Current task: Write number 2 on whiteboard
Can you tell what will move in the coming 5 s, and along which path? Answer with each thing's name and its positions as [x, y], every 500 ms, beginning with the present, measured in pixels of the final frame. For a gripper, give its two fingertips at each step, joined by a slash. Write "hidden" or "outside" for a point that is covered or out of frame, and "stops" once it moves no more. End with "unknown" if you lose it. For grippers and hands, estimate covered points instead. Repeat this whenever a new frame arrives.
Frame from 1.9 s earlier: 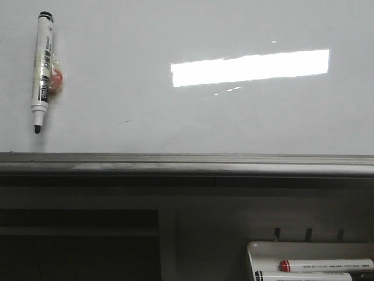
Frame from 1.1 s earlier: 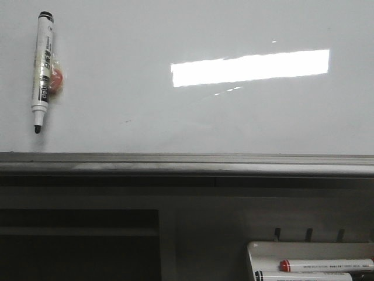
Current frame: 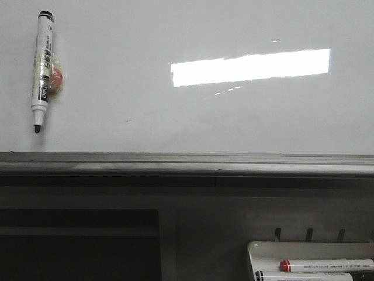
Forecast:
black whiteboard marker with taped red magnet: [43, 71] [43, 71] [43, 71] [43, 71] [43, 71] [56, 66] [123, 60] [160, 107] [170, 114] [177, 115] [178, 107]
left gripper: outside outside outside [20, 51]/[8, 61] [74, 89]/[42, 80] [87, 88]/[67, 102] [116, 110]/[96, 99] [122, 163]/[110, 132] [132, 166]/[121, 133] [139, 166]/[129, 130] [142, 158]/[131, 123]
right gripper: outside outside outside outside outside outside outside outside outside [196, 104]/[200, 90] [200, 94]/[203, 82]

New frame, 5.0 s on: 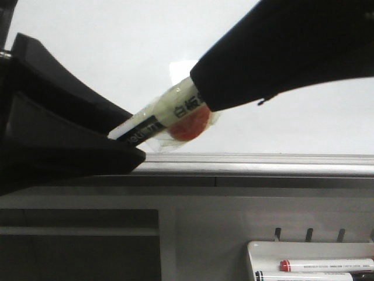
black whiteboard marker with taped red magnet: [178, 107] [170, 82] [163, 57] [157, 45] [197, 42] [169, 101] [217, 109] [220, 88] [179, 59] [157, 45] [150, 41]
left gripper: [142, 158]/[131, 123] outside outside outside outside outside outside outside [127, 106]/[104, 44] [127, 106]/[106, 53] [126, 106]/[111, 67]
right gripper: [200, 94]/[203, 82] [183, 72]/[188, 63] [166, 50]/[172, 44] [154, 40]/[161, 36] [196, 37]/[202, 33] [167, 99]/[175, 89] [219, 106]/[226, 97] [227, 81]/[235, 73] [190, 46]/[199, 38] [171, 29]/[180, 21] [164, 23]/[174, 16]

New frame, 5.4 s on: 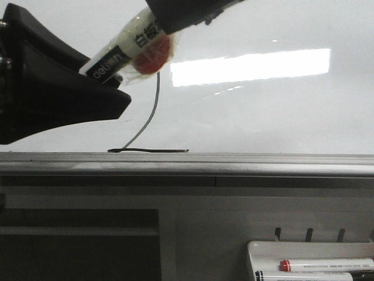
black whiteboard marker with taped red magnet: [144, 38] [82, 6] [47, 35] [36, 67] [49, 72] stops
left gripper: [126, 107]/[114, 79] [84, 70]/[62, 57] [57, 89]/[44, 56] [49, 113]/[45, 63] [83, 106]/[44, 108] [76, 89]/[25, 105] outside outside outside outside outside

